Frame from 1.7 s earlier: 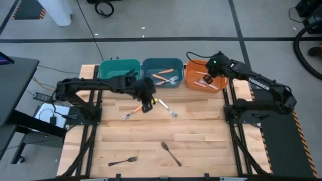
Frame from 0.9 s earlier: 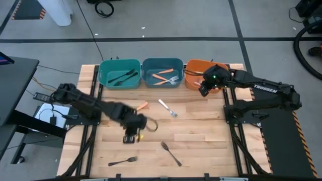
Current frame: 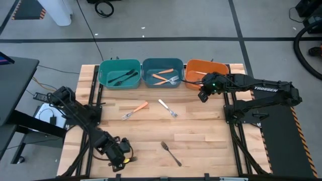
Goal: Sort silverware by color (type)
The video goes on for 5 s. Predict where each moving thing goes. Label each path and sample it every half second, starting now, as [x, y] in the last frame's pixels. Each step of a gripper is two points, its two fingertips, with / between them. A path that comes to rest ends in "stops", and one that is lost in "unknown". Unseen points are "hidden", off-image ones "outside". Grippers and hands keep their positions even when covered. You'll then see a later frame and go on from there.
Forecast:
black metal fork: [123, 161] [123, 161] hidden hidden hidden hidden hidden [121, 78] stops
robot's left gripper: [123, 157]/[124, 161] [125, 159]/[125, 163] [125, 159]/[126, 162] [124, 155]/[124, 155] [124, 151]/[124, 151] [135, 118]/[135, 118] [132, 77]/[132, 78] [124, 66]/[124, 66] [121, 69]/[123, 71] [125, 63]/[127, 65] [127, 65]/[128, 67]
robot's right gripper: [199, 90]/[201, 88] [199, 90]/[201, 88] [199, 90]/[201, 88] [199, 90]/[201, 88] [197, 88]/[199, 87] [193, 87]/[194, 85] [190, 83]/[191, 81] [182, 80]/[183, 78] [171, 91]/[173, 89] [167, 109]/[168, 107] [165, 113]/[167, 110]

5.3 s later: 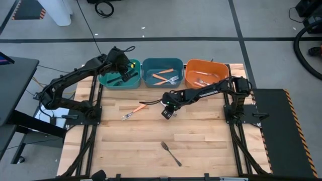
robot's right gripper: [166, 110]/[168, 108] [167, 111]/[169, 108] [172, 109]/[172, 108] [176, 104]/[176, 104] [172, 105]/[173, 102] [171, 108]/[170, 105] [170, 108]/[168, 105] [166, 106]/[165, 103] [167, 109]/[166, 106] [169, 107]/[169, 107] [170, 101]/[170, 101]

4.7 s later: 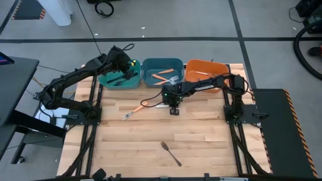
white-handled fork: [168, 106] [168, 106] [168, 106] [168, 105] [168, 105] [169, 105] [169, 105] [170, 103] [179, 94] [196, 81] [205, 75]
robot's left gripper: [128, 64]/[130, 66] [128, 64]/[130, 66] [128, 63]/[130, 65] [128, 63]/[130, 65] [128, 63]/[130, 65] [128, 63]/[130, 65] [128, 63]/[130, 65] [128, 63]/[130, 65] [128, 64]/[130, 66] [136, 73]/[137, 75] [141, 82]/[142, 84]
robot's right gripper: [171, 107]/[171, 106] [168, 101]/[168, 101] [166, 107]/[167, 104] [165, 108]/[166, 106] [165, 105]/[167, 103] [167, 106]/[169, 104] [168, 107]/[169, 106] [168, 105]/[169, 104] [175, 93]/[176, 92] [200, 71]/[201, 70] [206, 73]/[207, 72]

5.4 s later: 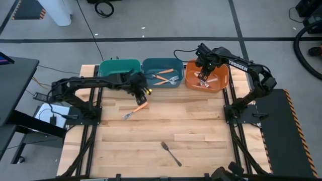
orange-handled fork: [135, 111] [135, 111] [135, 111] [135, 111] [136, 110] [143, 100] [151, 86] [160, 68] [164, 78] stops
robot's left gripper: [143, 93]/[144, 95] [143, 106]/[144, 108] [138, 109]/[140, 111] [136, 108]/[138, 110] [135, 111]/[137, 113] [138, 108]/[139, 109] [160, 67]/[161, 68] [161, 67]/[162, 68] [158, 66]/[160, 69] [144, 72]/[145, 75] [135, 91]/[137, 95]
robot's right gripper: [205, 73]/[206, 70] [204, 71]/[206, 68] [202, 70]/[204, 67] [202, 70]/[204, 67] [202, 70]/[205, 67] [201, 71]/[203, 68] [200, 70]/[203, 67] [198, 76]/[200, 74] [195, 81]/[197, 79] [185, 96]/[187, 93] [175, 108]/[177, 105]

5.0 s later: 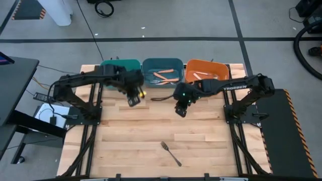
robot's left gripper: [135, 91]/[137, 95] [133, 111]/[133, 116] [131, 120]/[130, 125] [133, 120]/[132, 124] [134, 120]/[134, 125] stops
robot's right gripper: [175, 108]/[177, 105] [167, 127]/[170, 124] [169, 150]/[171, 147] [168, 154]/[170, 151] [171, 152]/[173, 148] [168, 152]/[171, 149] [166, 159]/[168, 155] [172, 154]/[175, 151] [171, 155]/[174, 152] [173, 150]/[176, 147] [174, 150]/[176, 147]

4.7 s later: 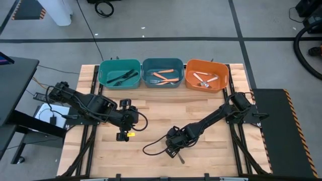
black metal fork: [176, 151] [177, 150] [179, 149] [181, 148] [180, 142] [180, 136] [176, 113] [171, 86] [169, 77] [169, 76] hidden
robot's left gripper: [135, 120]/[135, 125] [135, 120]/[135, 125] [136, 119]/[136, 124] [136, 119]/[136, 124] [136, 119]/[136, 124] [145, 109]/[145, 113] [161, 81]/[163, 85] [166, 67]/[168, 70] [171, 68]/[173, 71] [171, 67]/[171, 67] [144, 61]/[144, 61]
robot's right gripper: [173, 150]/[176, 147] [174, 150]/[177, 147] [175, 147]/[177, 146] [179, 146]/[181, 145] [182, 146]/[182, 145] [178, 139]/[178, 139] [178, 93]/[178, 93] [175, 74]/[175, 74] [169, 75]/[169, 75] [169, 74]/[170, 74] [171, 71]/[173, 68]

